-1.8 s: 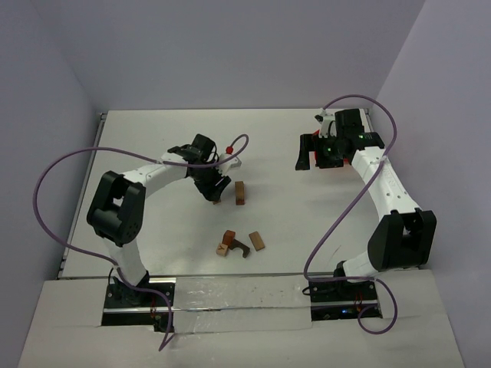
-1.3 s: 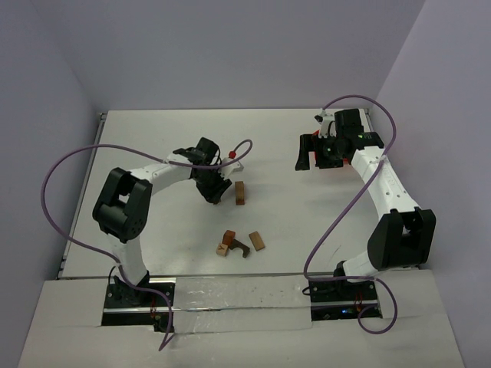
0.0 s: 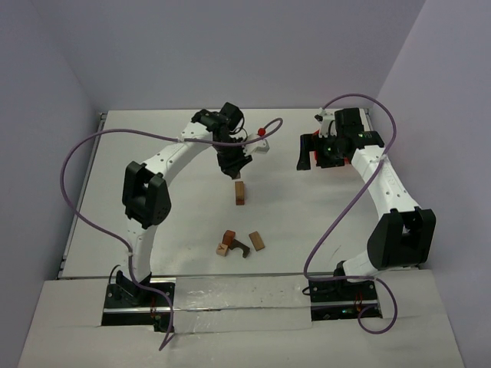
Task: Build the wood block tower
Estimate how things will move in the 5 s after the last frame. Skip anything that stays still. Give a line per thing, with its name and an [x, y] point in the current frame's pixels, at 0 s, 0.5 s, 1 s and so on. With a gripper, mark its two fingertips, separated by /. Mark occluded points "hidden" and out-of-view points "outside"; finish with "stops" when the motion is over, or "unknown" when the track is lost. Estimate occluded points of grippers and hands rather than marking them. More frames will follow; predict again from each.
left gripper: [233, 178]/[239, 173] [236, 181]/[240, 175] [236, 184]/[241, 177] [236, 186]/[241, 179] [236, 187]/[241, 180] [237, 188]/[241, 180] [237, 188]/[242, 180] [237, 187]/[242, 180] [238, 187]/[244, 178] [233, 186]/[245, 171] [198, 168]/[196, 147]
right gripper: [298, 169]/[320, 167] [299, 169]/[320, 166] [300, 169]/[321, 166] [300, 169]/[321, 166] [299, 169]/[321, 167] [298, 169]/[321, 167] [298, 169]/[321, 167] [298, 170]/[321, 167] [297, 170]/[320, 168] [295, 171]/[318, 169] [265, 194]/[285, 195]

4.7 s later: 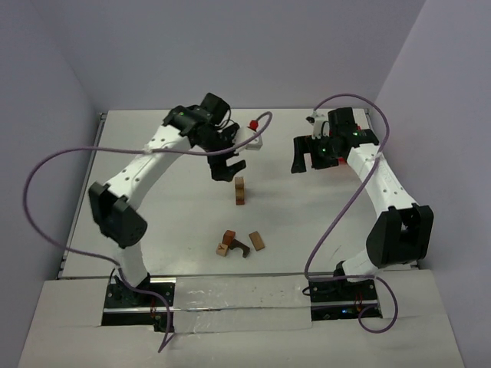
light wooden cube with letter mark: [222, 249] [222, 249] [222, 249] [222, 249] [222, 249] hidden hidden [248, 194] [242, 195] stops
left gripper: [229, 181]/[245, 164] [183, 162]/[171, 138] [158, 152]/[131, 129] [154, 148]/[127, 128] [153, 147]/[126, 127] [152, 147]/[126, 127] [147, 143]/[121, 123] [143, 139]/[117, 118] stops
right gripper: [292, 173]/[315, 169] [251, 205]/[269, 208] [215, 232]/[229, 234] [212, 247]/[224, 242] [214, 253]/[226, 245] [220, 253]/[229, 245] [230, 223]/[242, 218] [240, 200]/[252, 198] [236, 197]/[248, 196] stops

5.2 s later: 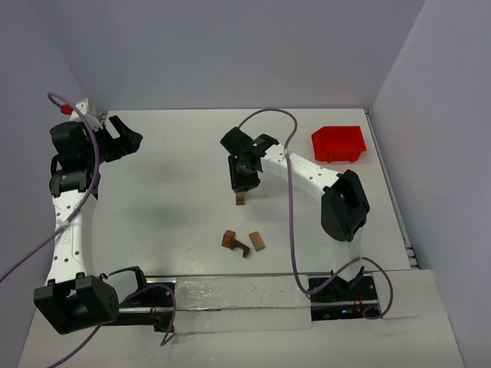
left gripper: [143, 136]/[116, 116] [143, 136]/[116, 116] [143, 136]/[116, 116] [144, 137]/[117, 117] [144, 137]/[117, 117] [144, 137]/[117, 117] [145, 138]/[117, 117] [145, 138]/[117, 117] [145, 138]/[117, 117] [145, 138]/[117, 117] [150, 144]/[123, 124]
right gripper: [235, 192]/[247, 190] [236, 191]/[248, 190] [235, 192]/[247, 191] [234, 192]/[246, 191] [233, 192]/[246, 192] [233, 192]/[246, 191] [235, 191]/[247, 190] [235, 191]/[247, 190] [234, 191]/[247, 190] [231, 192]/[249, 192] [231, 204]/[254, 199]

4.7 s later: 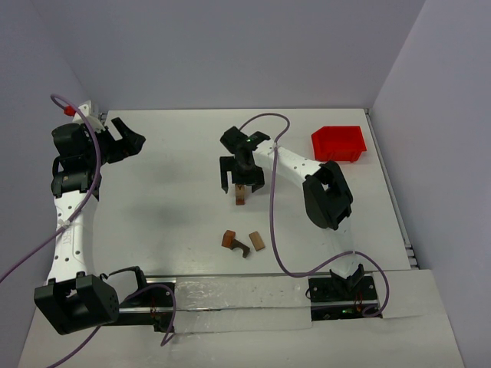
left gripper: [145, 138]/[117, 117] [153, 148]/[126, 129] [161, 160]/[135, 142] [164, 173]/[140, 154] [165, 173]/[140, 154] [169, 174]/[144, 154] stops
right gripper: [226, 193]/[253, 192] [234, 211]/[255, 203] [240, 228]/[256, 216] [242, 241]/[255, 231] [241, 242]/[253, 233] [246, 244]/[256, 234] [252, 240]/[266, 229] [255, 243]/[267, 229] [257, 248]/[266, 231] [254, 251]/[263, 234] [252, 254]/[260, 237]

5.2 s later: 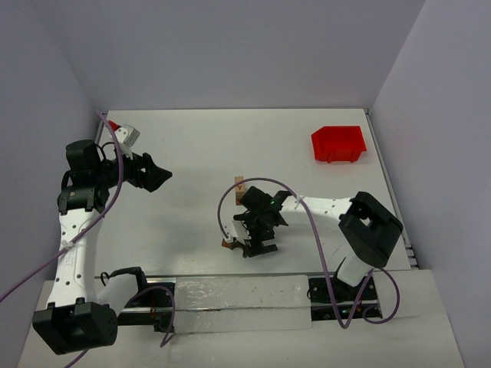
right gripper: [252, 255]/[259, 238] [250, 256]/[258, 238] [252, 251]/[259, 241] [243, 202]/[245, 190] [242, 188]/[245, 177] [240, 186]/[242, 176] stops

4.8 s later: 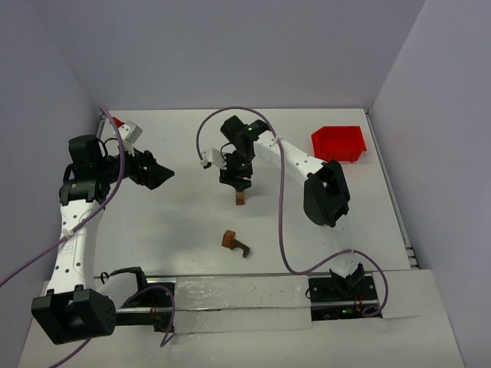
left gripper: [174, 173]/[150, 152] [174, 173]/[150, 152] [174, 173]/[150, 152] [174, 173]/[150, 152] [174, 173]/[150, 152] [174, 173]/[150, 152] [170, 169]/[146, 148] [163, 163]/[142, 143] [164, 163]/[142, 144] stops
right gripper: [239, 190]/[241, 179] [239, 189]/[240, 179] [239, 191]/[241, 179] [239, 191]/[241, 179] [240, 193]/[241, 178] [240, 195]/[241, 177] [243, 214]/[247, 196] [248, 240]/[256, 225] [240, 244]/[249, 233] [238, 248]/[244, 237] [237, 249]/[243, 240]

